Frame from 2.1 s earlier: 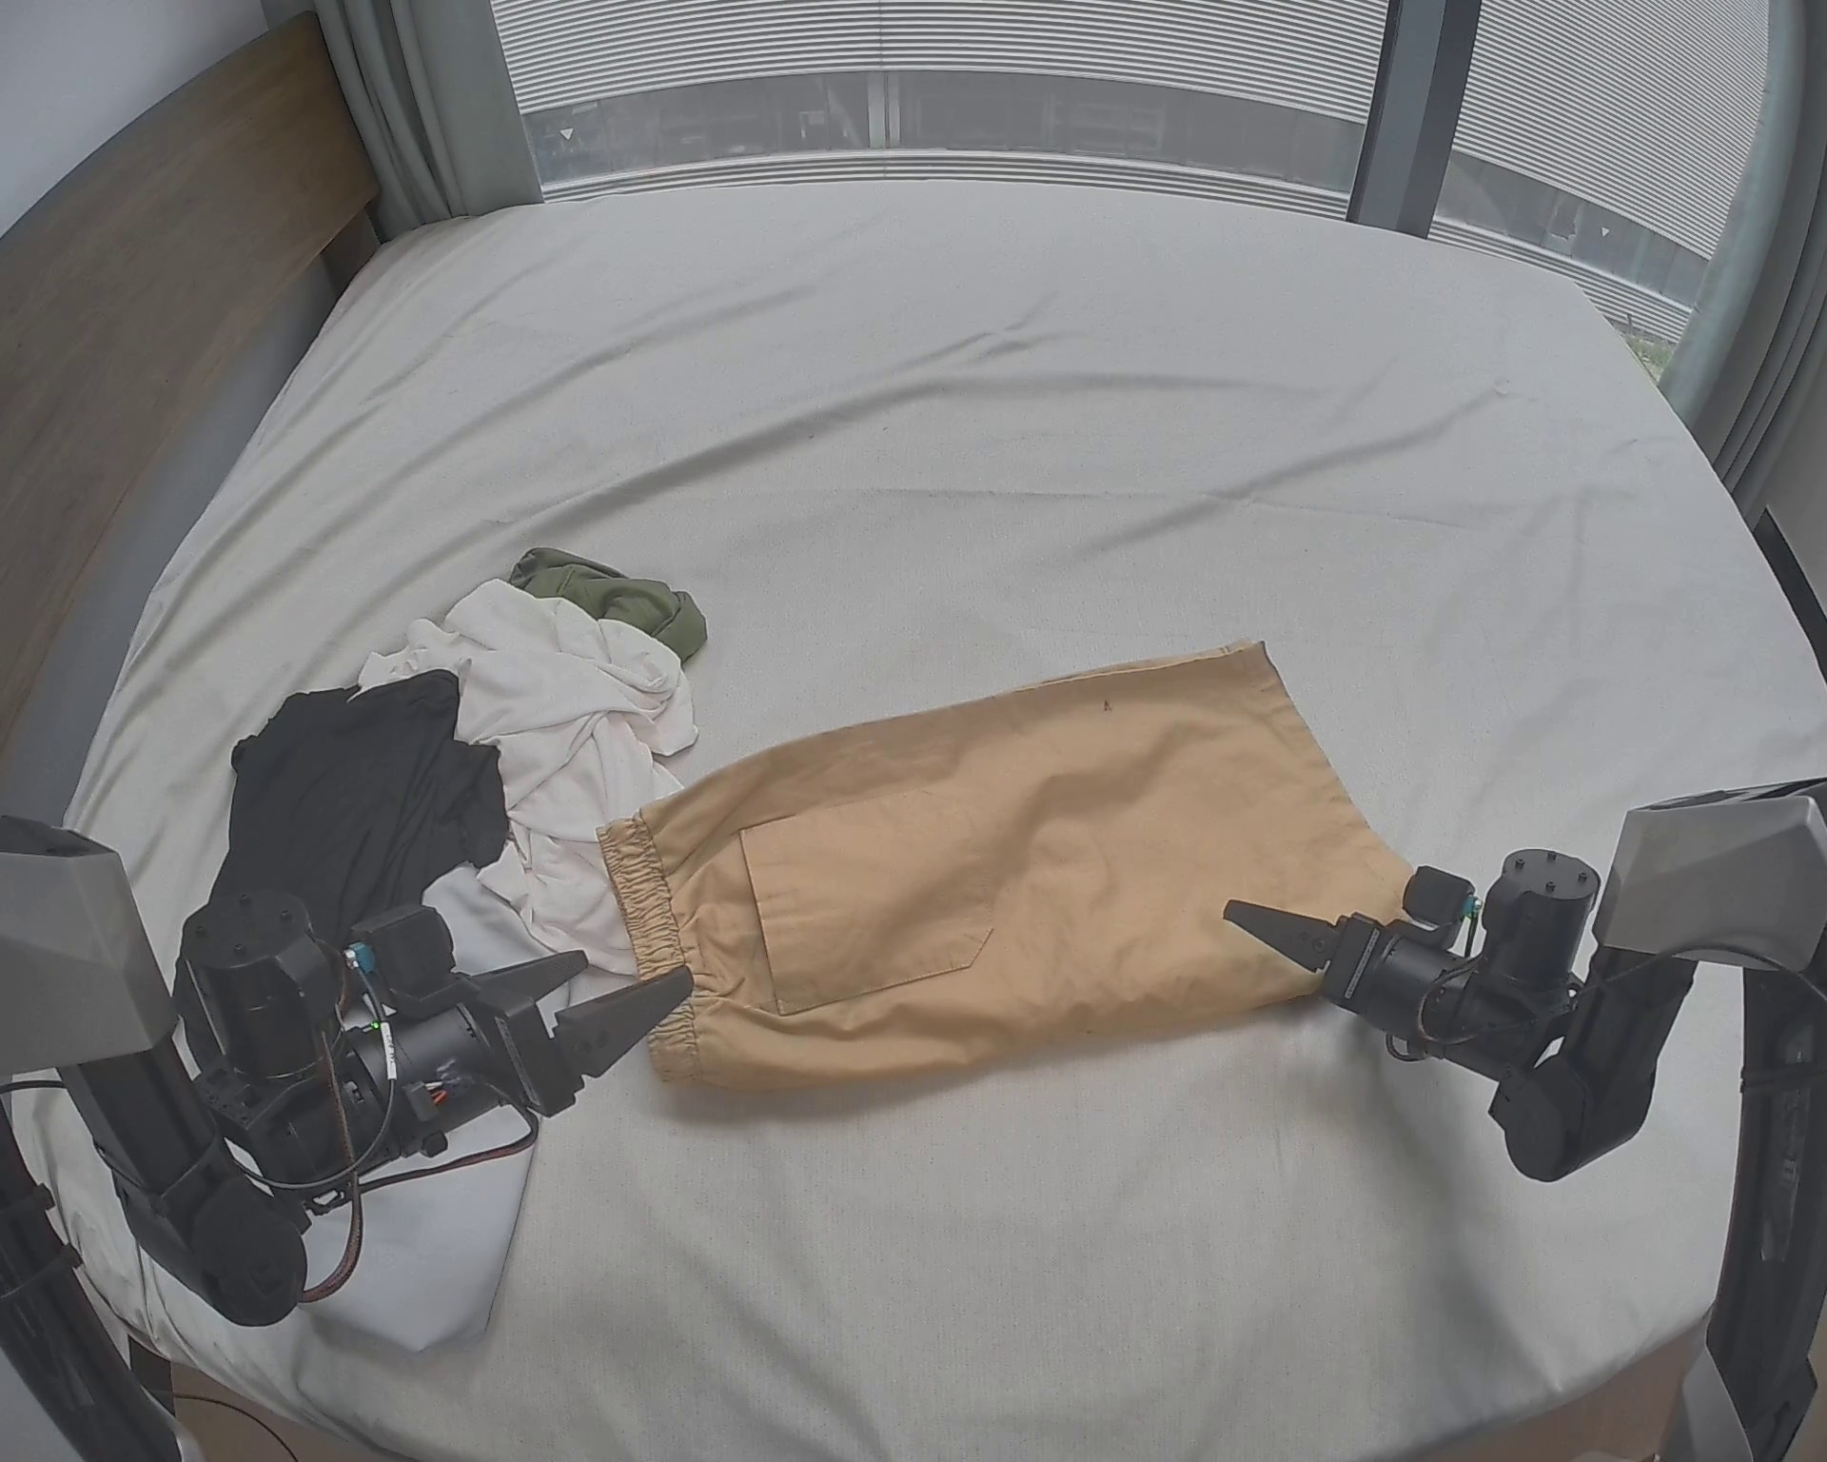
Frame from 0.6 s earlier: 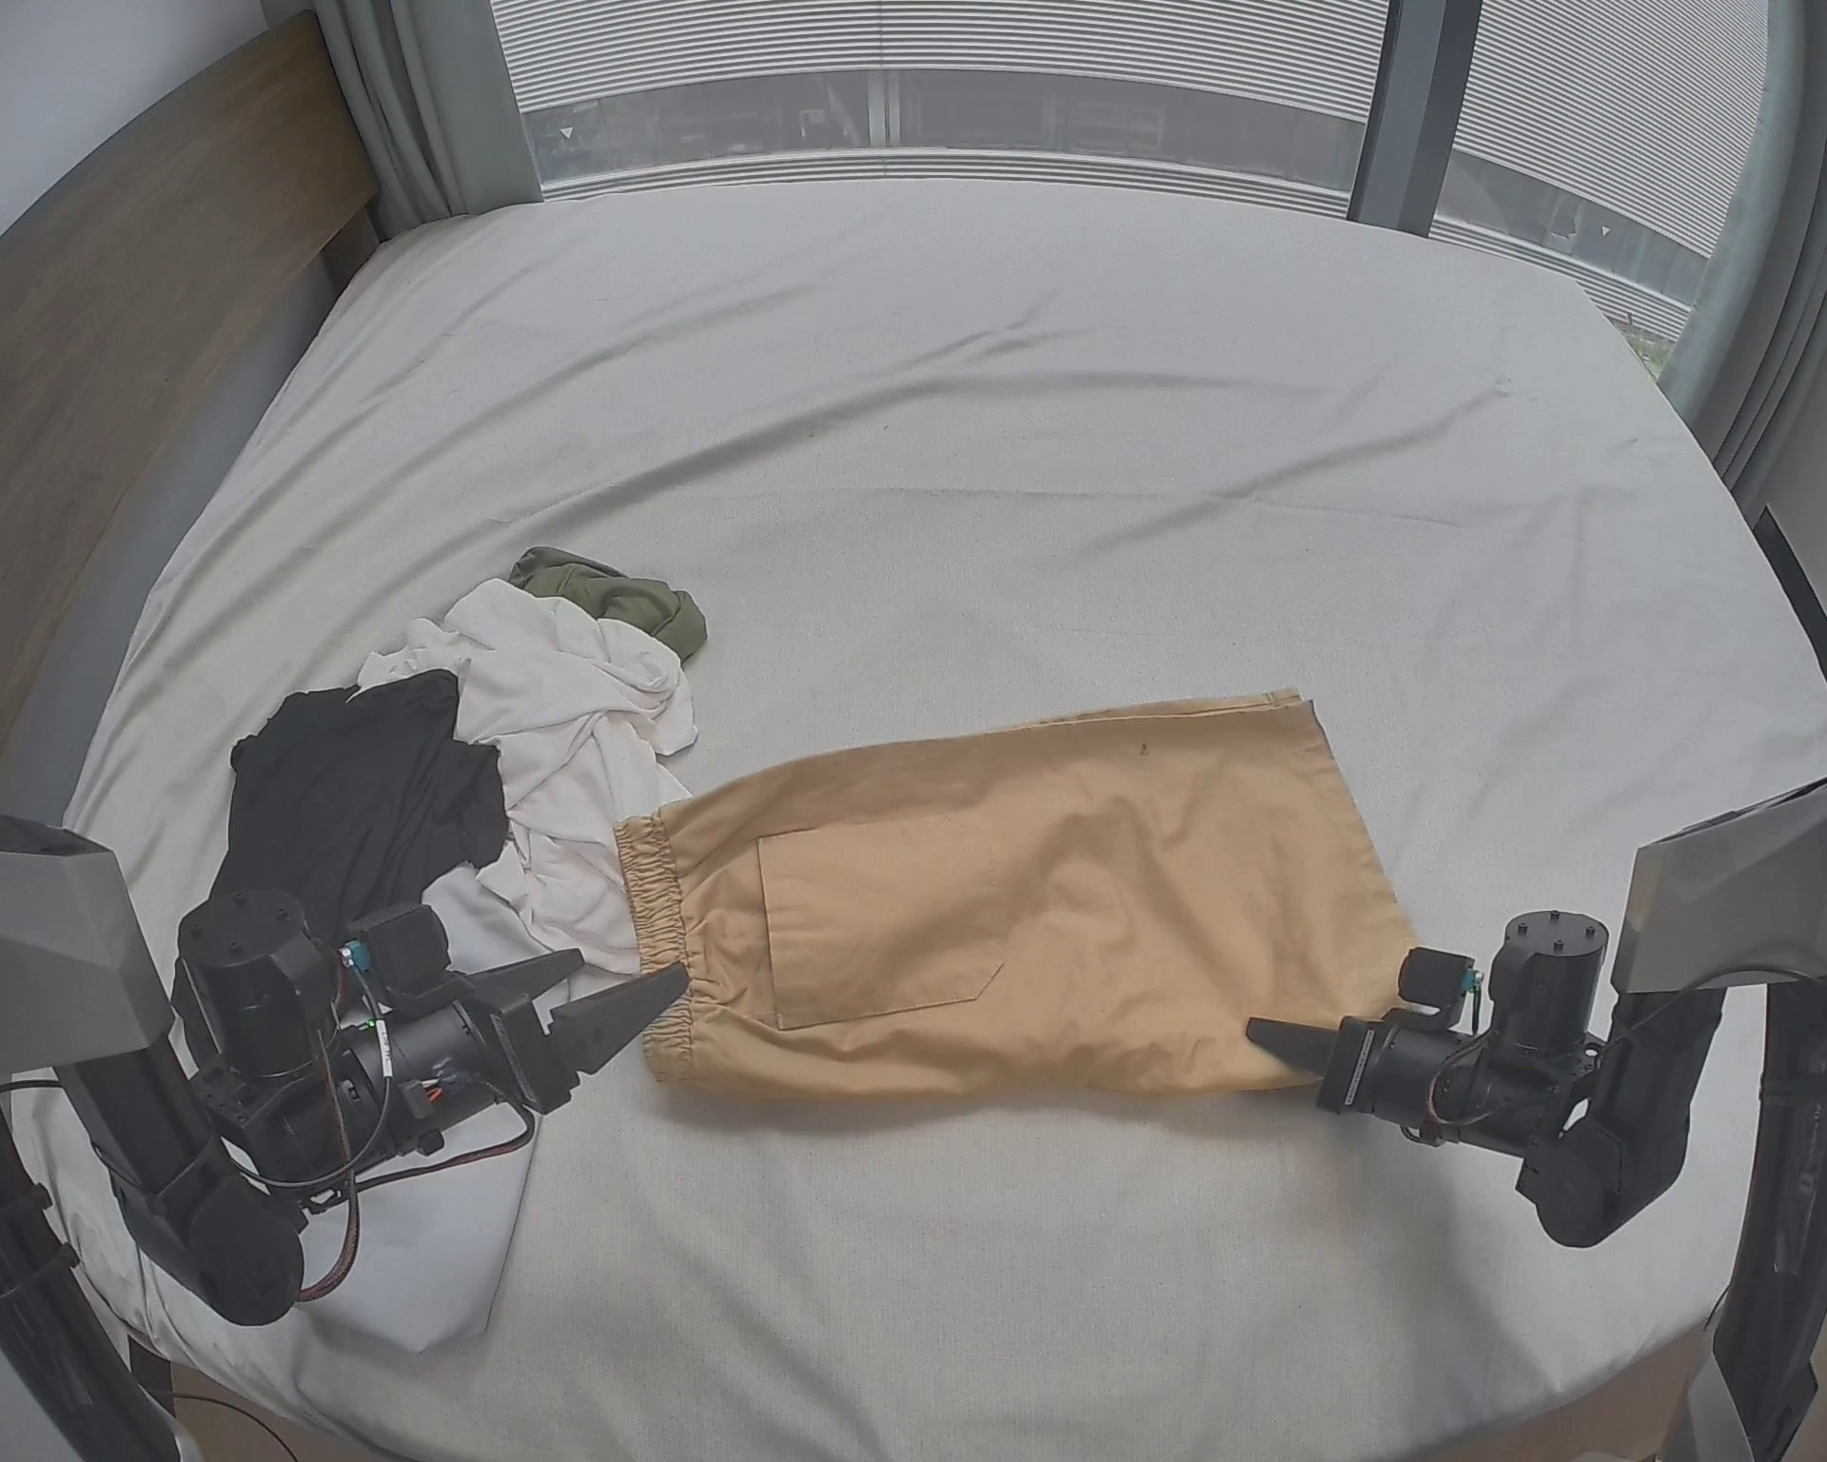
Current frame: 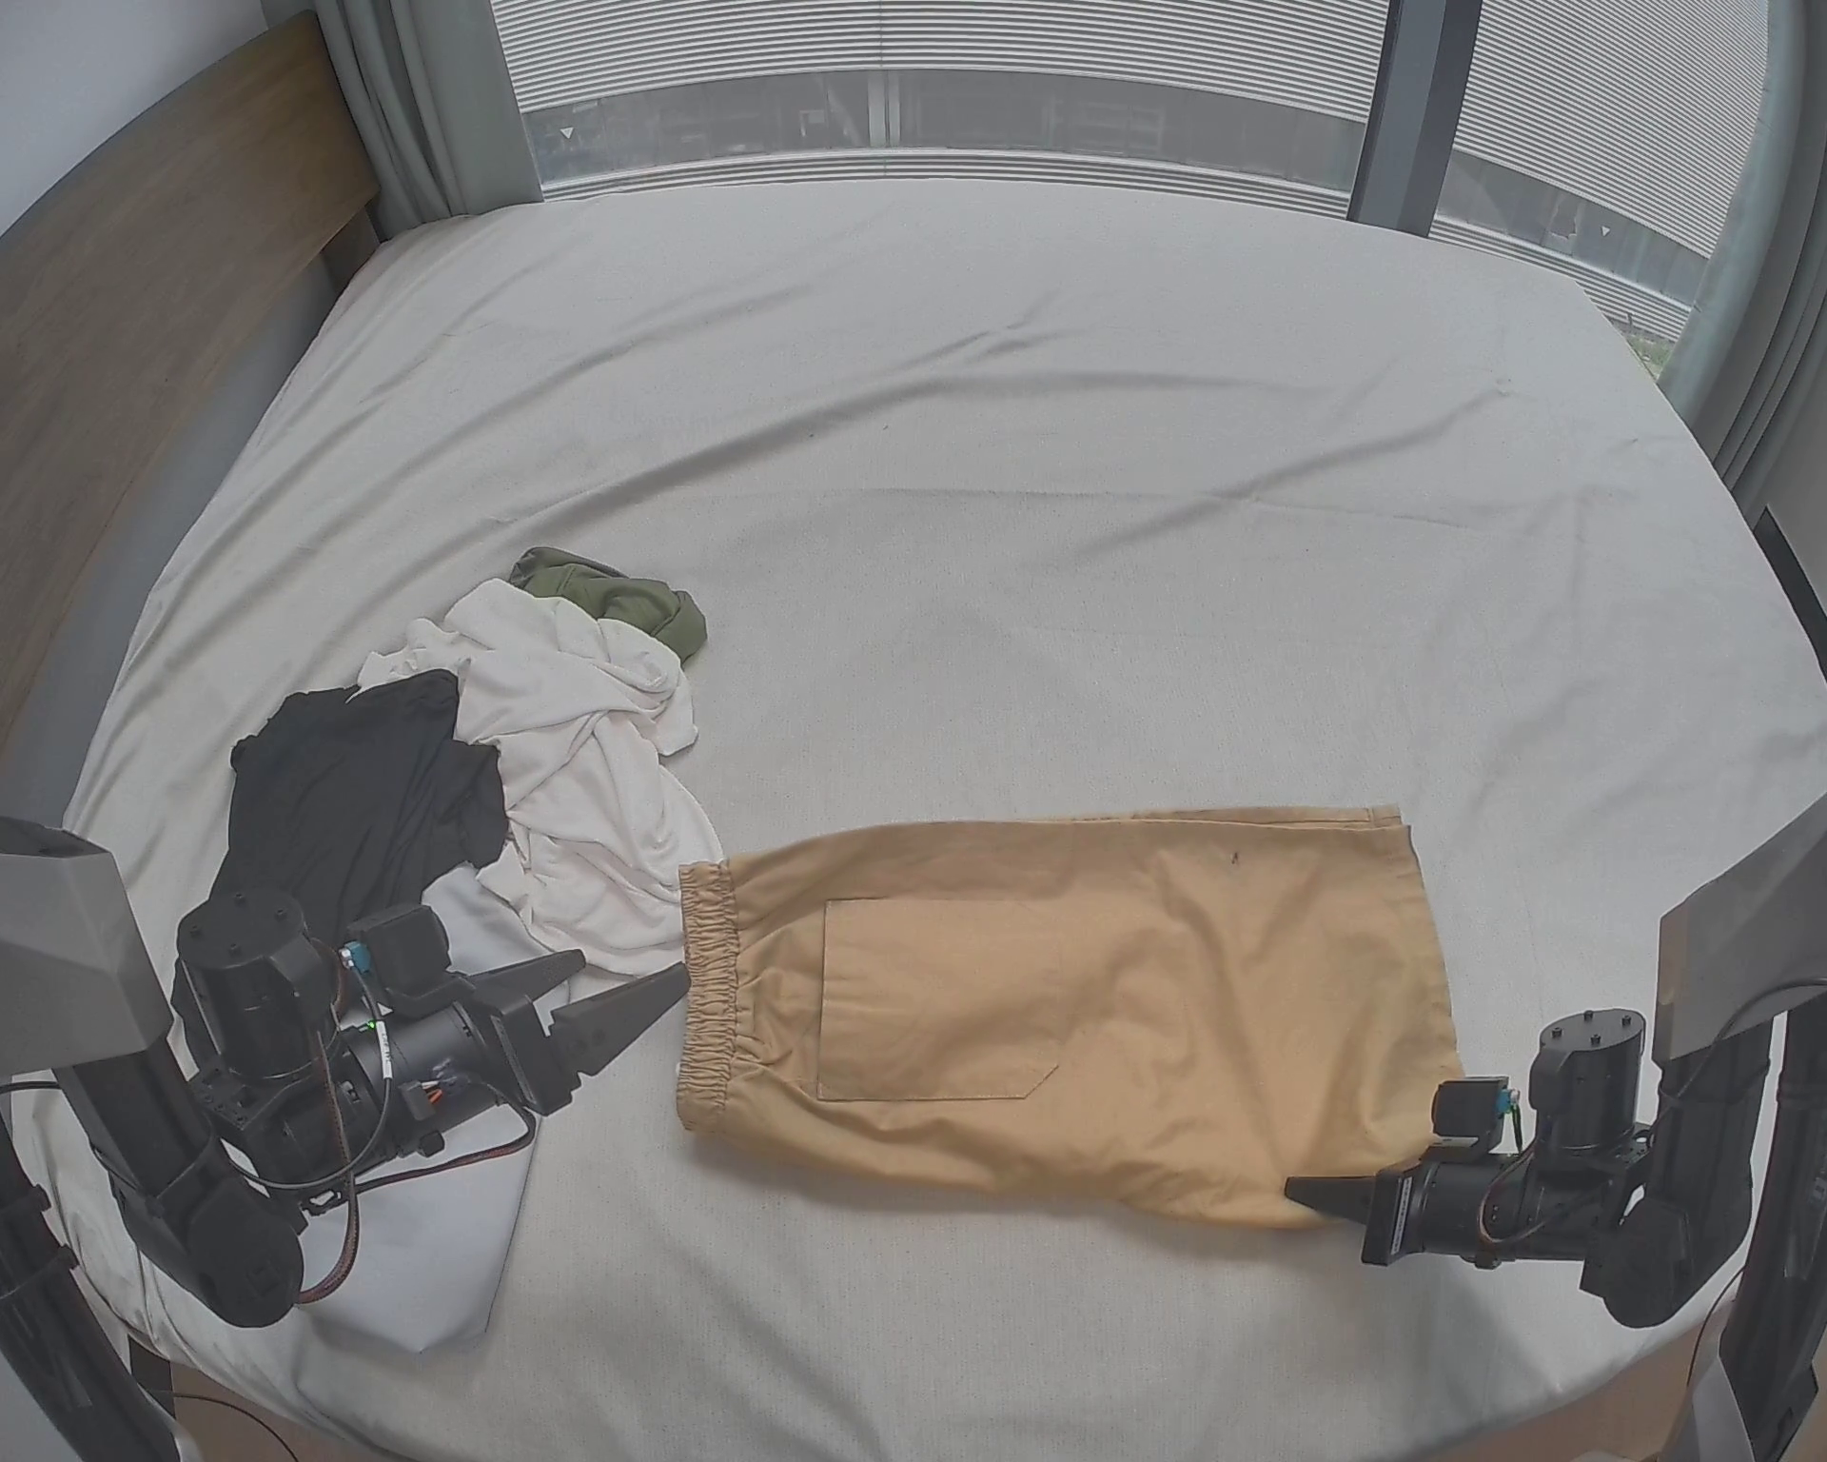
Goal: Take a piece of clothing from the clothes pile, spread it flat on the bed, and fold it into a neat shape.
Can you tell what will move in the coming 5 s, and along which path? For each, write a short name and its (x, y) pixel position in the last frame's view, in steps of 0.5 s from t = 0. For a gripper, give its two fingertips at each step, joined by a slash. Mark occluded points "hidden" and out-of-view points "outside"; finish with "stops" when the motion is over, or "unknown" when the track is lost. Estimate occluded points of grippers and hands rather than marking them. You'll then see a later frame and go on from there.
tan shorts: (1093, 1014) (1107, 1039) (1121, 1060) stops
robot's left gripper: (580, 955)/(680, 974) (581, 953)/(680, 972) (583, 956)/(683, 975) (583, 954)/(683, 974) (582, 952)/(682, 971) (582, 953)/(681, 972) (596, 969)/(693, 982) (622, 1012)/(719, 1024) (673, 1065)/(771, 1074) (714, 1096)/(810, 1098) (747, 1108)/(843, 1110)
robot's right gripper: (1292, 1189)/(1299, 1187) (1302, 1216)/(1309, 1214) (1333, 1241)/(1340, 1240) (1340, 1240)/(1348, 1238) (1290, 1291)/(1392, 1262) (1266, 1322)/(1366, 1259) (1249, 1062)/(1339, 1013) (1333, 896)/(1404, 886) stops

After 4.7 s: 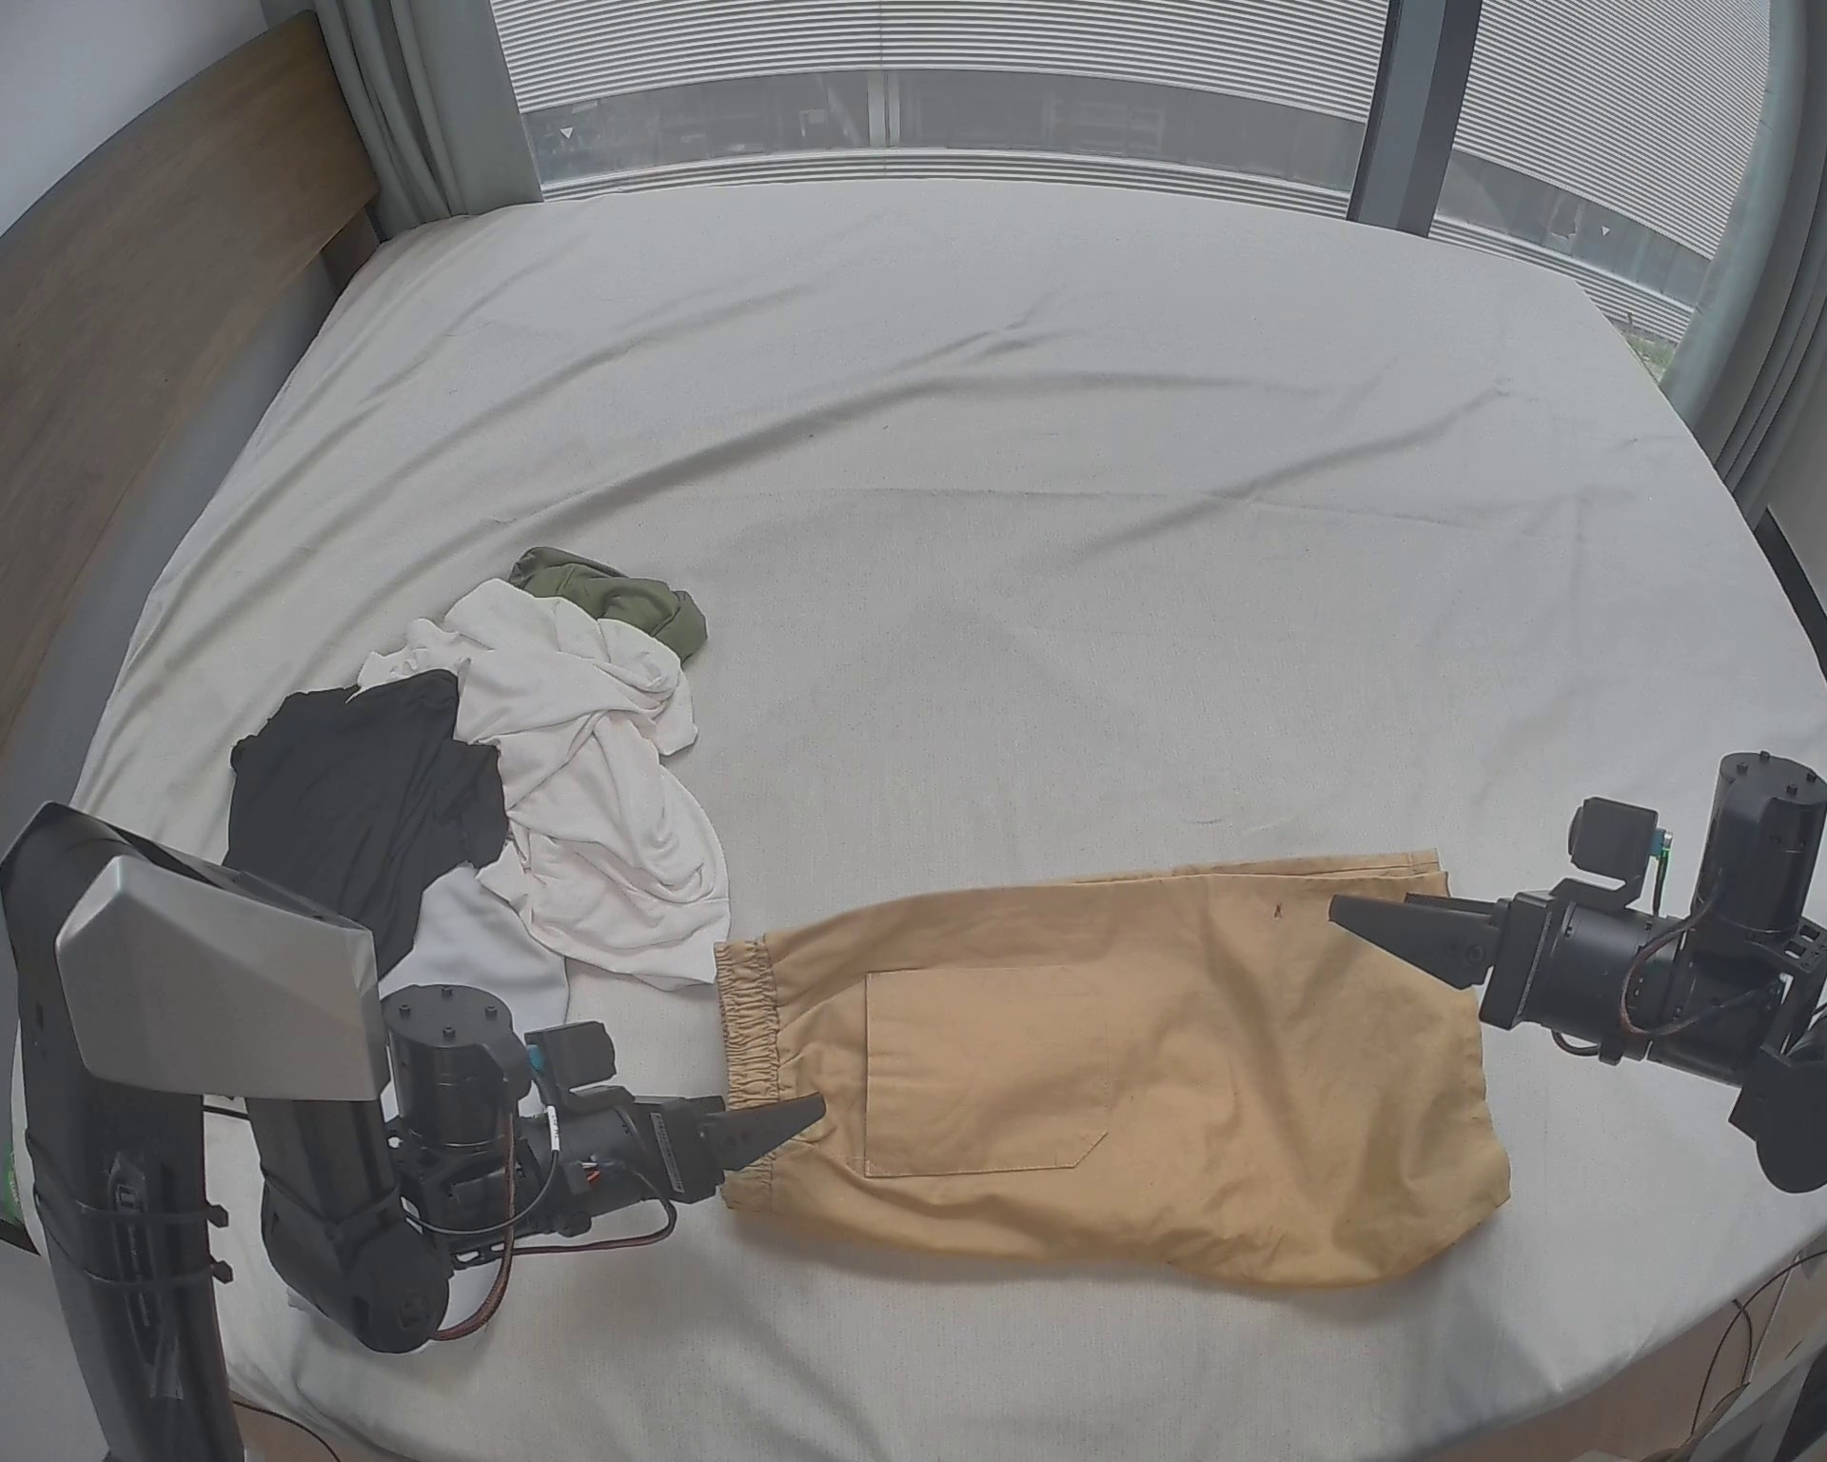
tan shorts: (1128, 1071) (1128, 1071) (1128, 1071) (1123, 1070) (1116, 1068) (1052, 1071) (988, 1074) (931, 1077) (906, 1078) (902, 1081) (937, 1081)
robot's left gripper: (722, 1101)/(818, 1104) (760, 1111)/(855, 1110) (794, 1103)/(886, 1090) (821, 1084)/(841, 1080) (804, 1081)/(816, 1078) (749, 1071)/(761, 1068) (646, 1068)/(657, 1063) (581, 1042)/(590, 1037) (547, 1062)/(556, 1057) (571, 1052)/(580, 1048) (669, 1035)/(679, 1033)
robot's right gripper: (1338, 897)/(1411, 894) (1332, 904)/(1405, 900) (1329, 910)/(1402, 905) (1323, 916)/(1397, 909) (1322, 926)/(1396, 919) (1317, 931)/(1392, 924) (1304, 948)/(1380, 936) (1294, 958)/(1370, 945) stops

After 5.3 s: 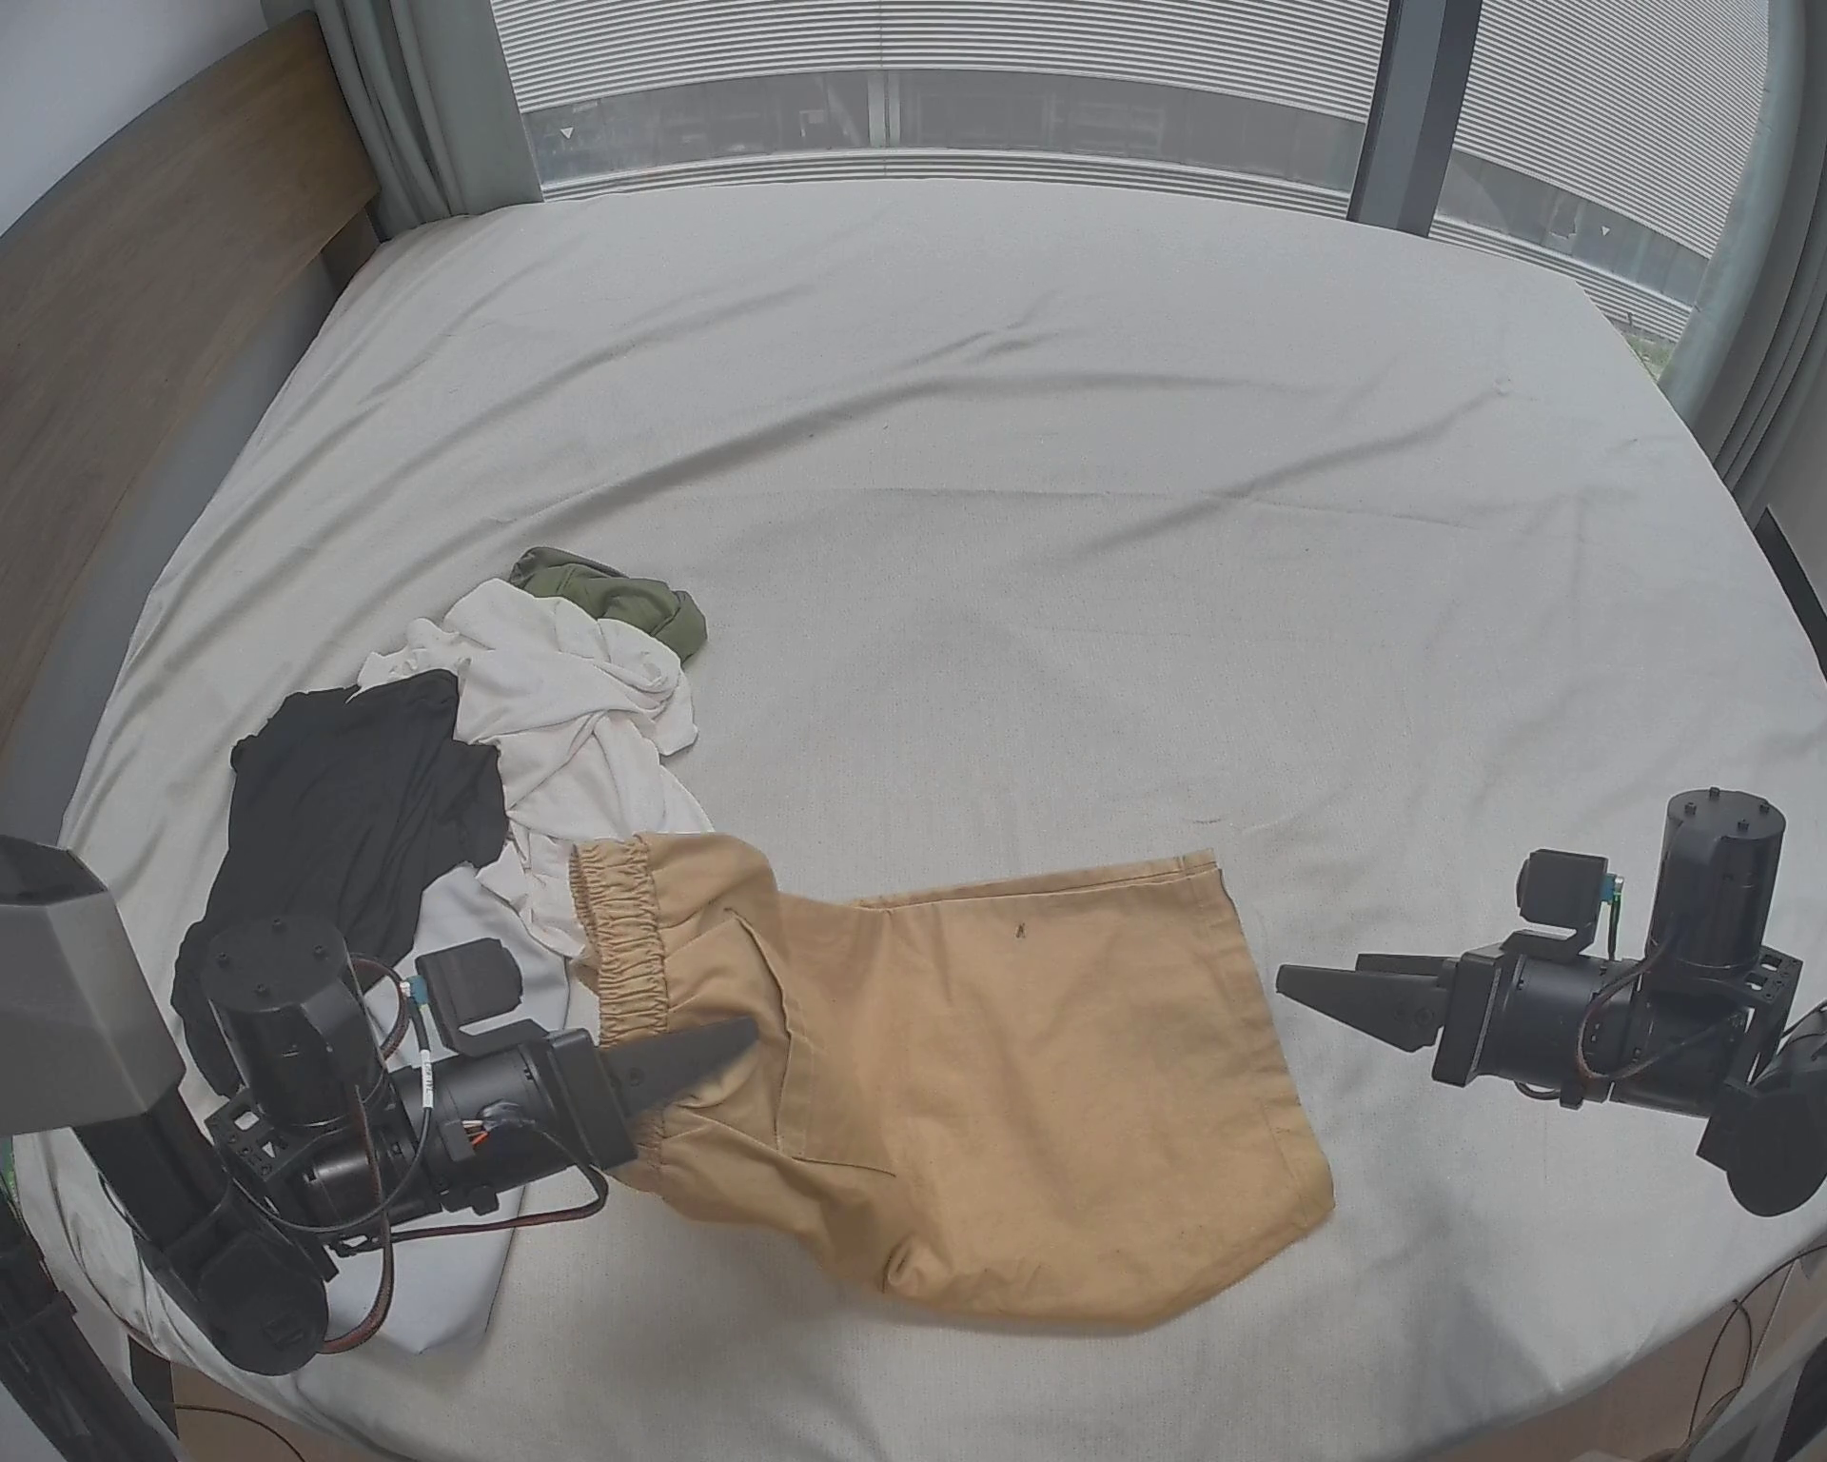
tan shorts: (965, 1079) (1008, 1079) (1041, 1079) (1072, 1082) (1085, 1086) (1091, 1092) (1091, 1094) (1091, 1095) (1091, 1099) stops
robot's left gripper: (747, 1029)/(757, 1029) (842, 1046)/(854, 1047) (919, 1051)/(931, 1053) (1040, 1056)/(1053, 1058) (1113, 1058)/(1126, 1059) (1131, 1086)/(1144, 1087) (1133, 1088)/(1146, 1089) (1132, 1088)/(1146, 1089) (1098, 1087)/(1194, 1094) (1079, 1079)/(1187, 1084) (844, 950)/(936, 940)
robot's right gripper: (1285, 969)/(1363, 955) (1293, 946)/(1369, 932) stops

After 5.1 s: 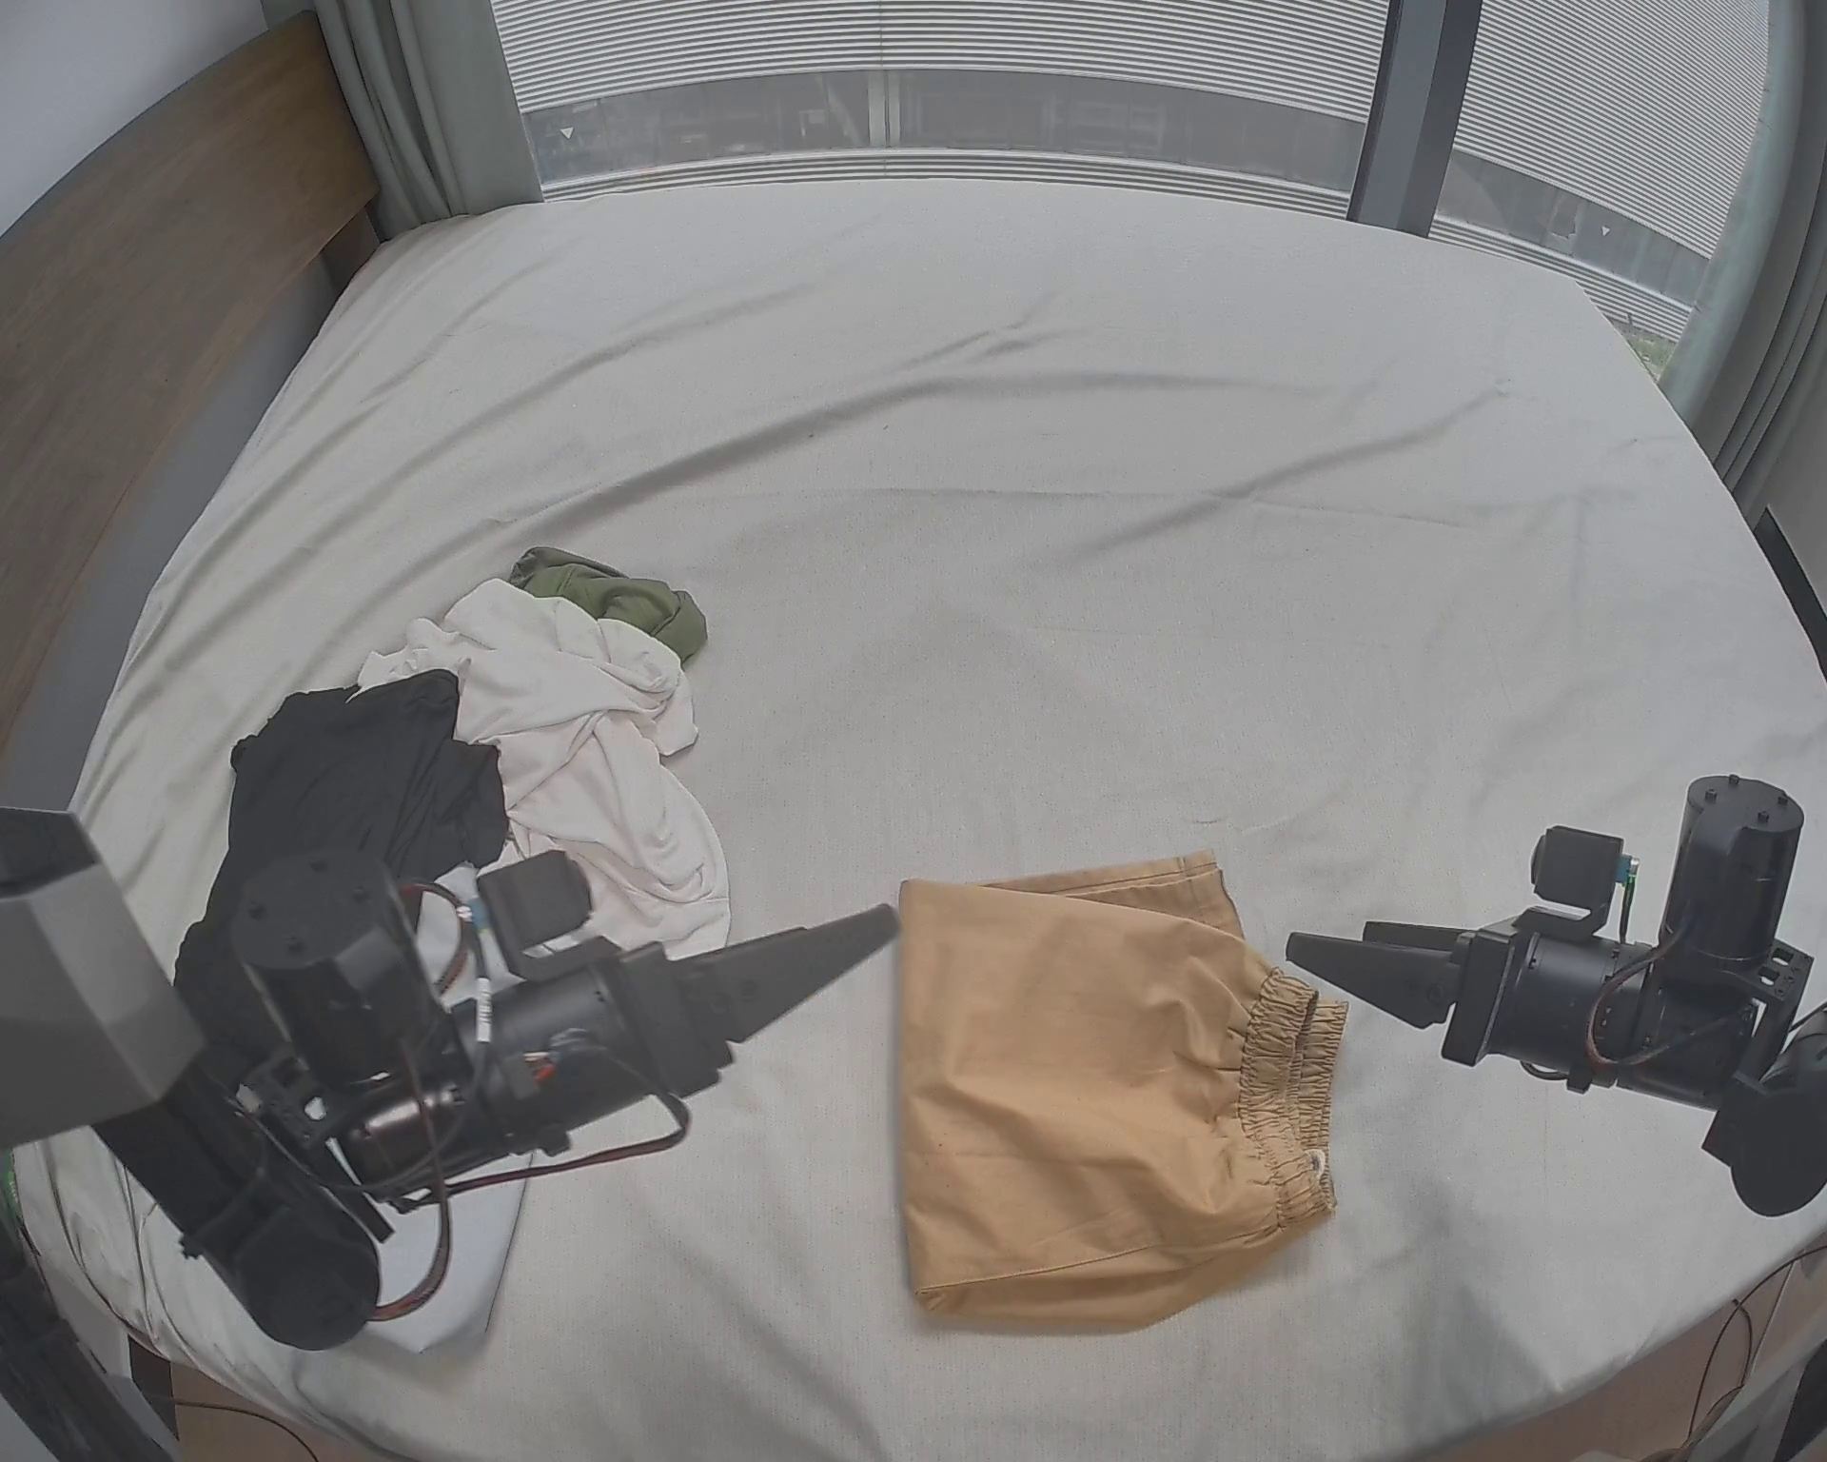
tan shorts: (1105, 1099) (1105, 1099) (1105, 1099) (1105, 1099) (1105, 1099) (1105, 1099) (1105, 1099) (1105, 1098) (1103, 1094) (1100, 1080) (1115, 1019)
robot's left gripper: (782, 929)/(865, 919) (650, 928)/(746, 976) (624, 959)/(720, 1012) (632, 976)/(729, 1029) (635, 979)/(732, 1033) (633, 984)/(732, 1042) (631, 985)/(729, 1045) (630, 989)/(729, 1050) (633, 996)/(732, 1058) (631, 1000)/(730, 1064) (613, 980)/(712, 1049)
robot's right gripper: (1295, 938)/(1371, 923) (1299, 996)/(1378, 978) (1293, 1108)/(1381, 1073) (1268, 1165)/(1357, 1130) (1253, 1175)/(1341, 1141) (1230, 1200)/(1316, 1171) (1188, 1187)/(1270, 1167) (1183, 1197)/(1265, 1177) (1213, 1189)/(1232, 1184) (1201, 1145)/(1218, 1138) (1224, 999)/(1235, 993)

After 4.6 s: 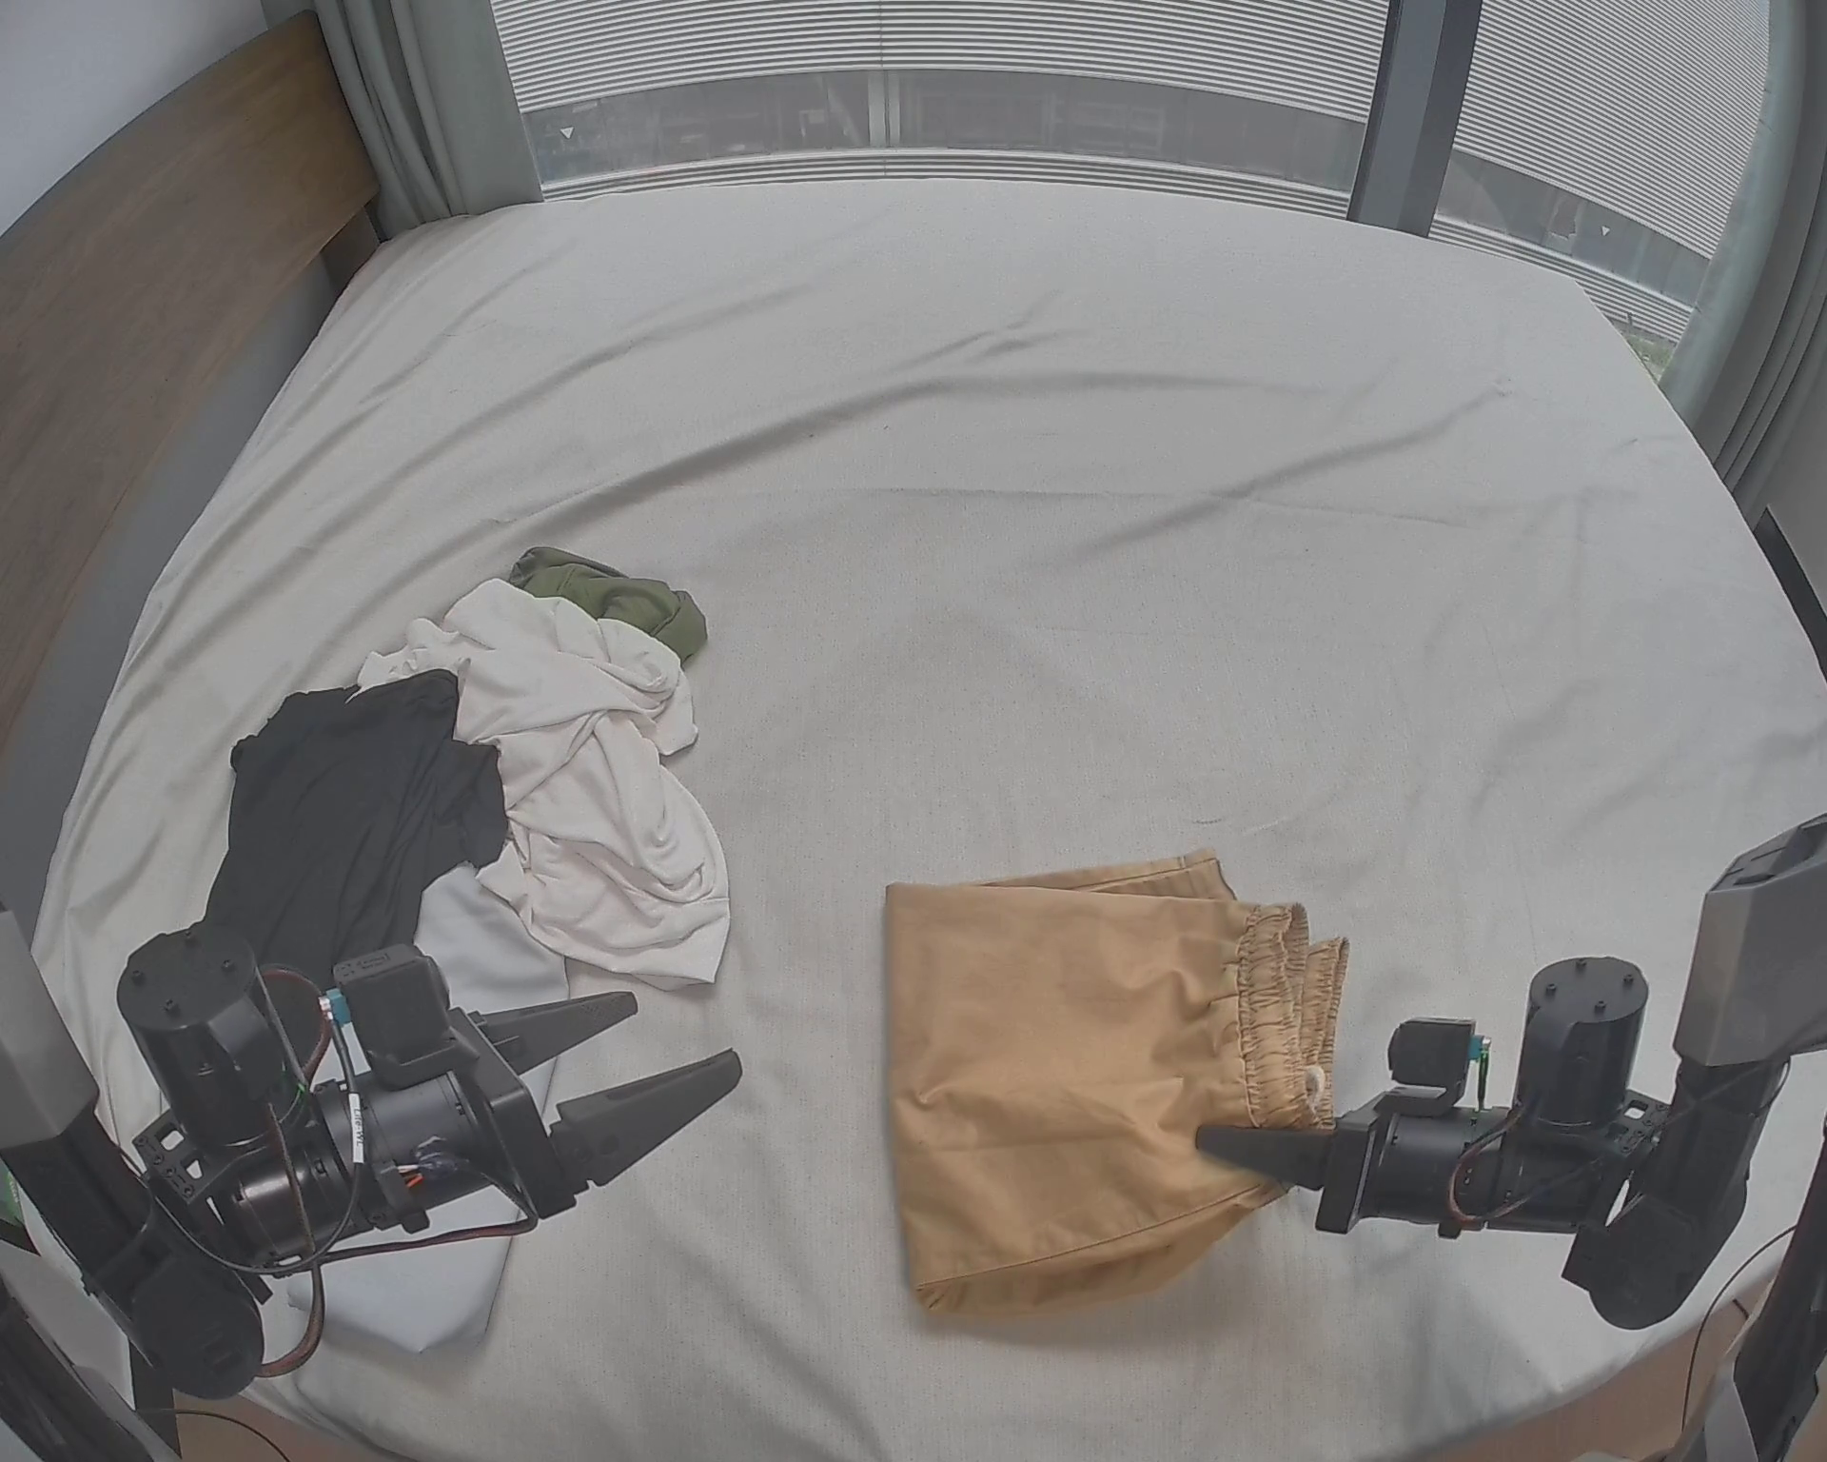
tan shorts: (1099, 1076) (1119, 1005) (1122, 891) (1102, 783) (1099, 649) (1082, 536) (1045, 473) (1029, 554) (1022, 628) (1026, 662) (1032, 670)
robot's right gripper: (1205, 1119)/(1221, 1112) (1222, 966)/(1232, 961) (1212, 811)/(1220, 812) (1183, 678)/(1194, 686) (1192, 518)/(1203, 532) (1157, 420)/(1169, 435) (1098, 374)/(1111, 388) (1081, 482)/(1095, 494) (1081, 645)/(1096, 654) (1080, 709)/(1143, 737) (1131, 774)/(1211, 797)

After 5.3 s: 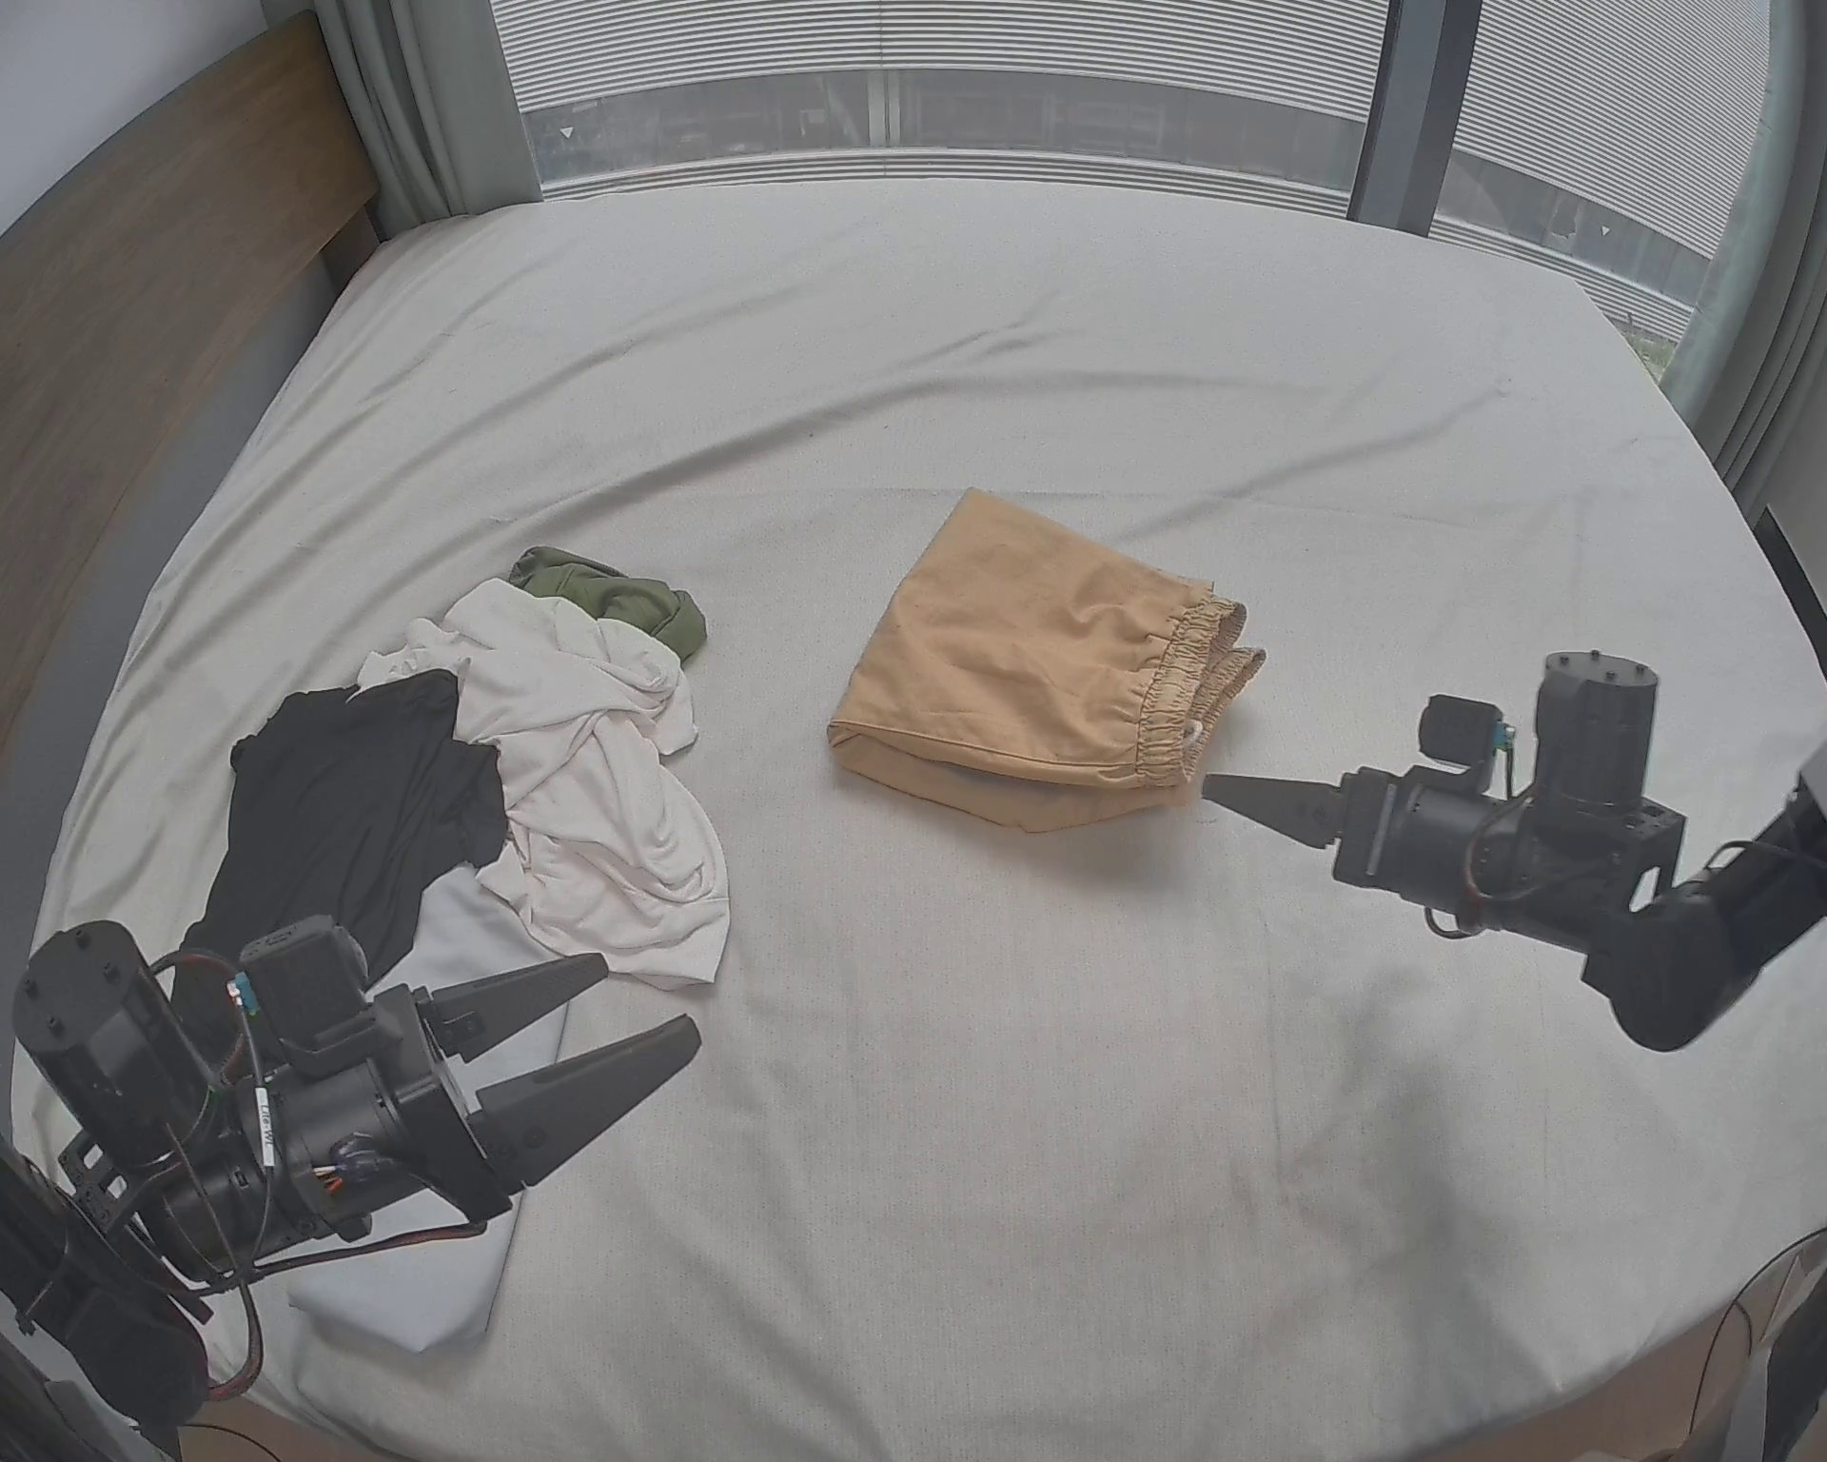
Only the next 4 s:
robot's left gripper: (596, 956)/(681, 1030) (520, 984)/(572, 1094) (406, 1106)/(443, 1250) (319, 1214)/(355, 1384) (255, 1240)/(296, 1414) (232, 1278)/(288, 1444) (204, 1276)/(303, 1430) (91, 1210)/(222, 1310) (82, 1222)/(213, 1299)
robot's right gripper: (1222, 776)/(1301, 794) (1396, 849)/(1450, 836) (1575, 917)/(1586, 865) (1751, 1054)/(1734, 960) (1812, 1196)/(1809, 1075) (1775, 1243)/(1793, 1137) (1745, 1183)/(1815, 1131) (1727, 1213)/(1820, 1152) (1723, 1220)/(1818, 1152)

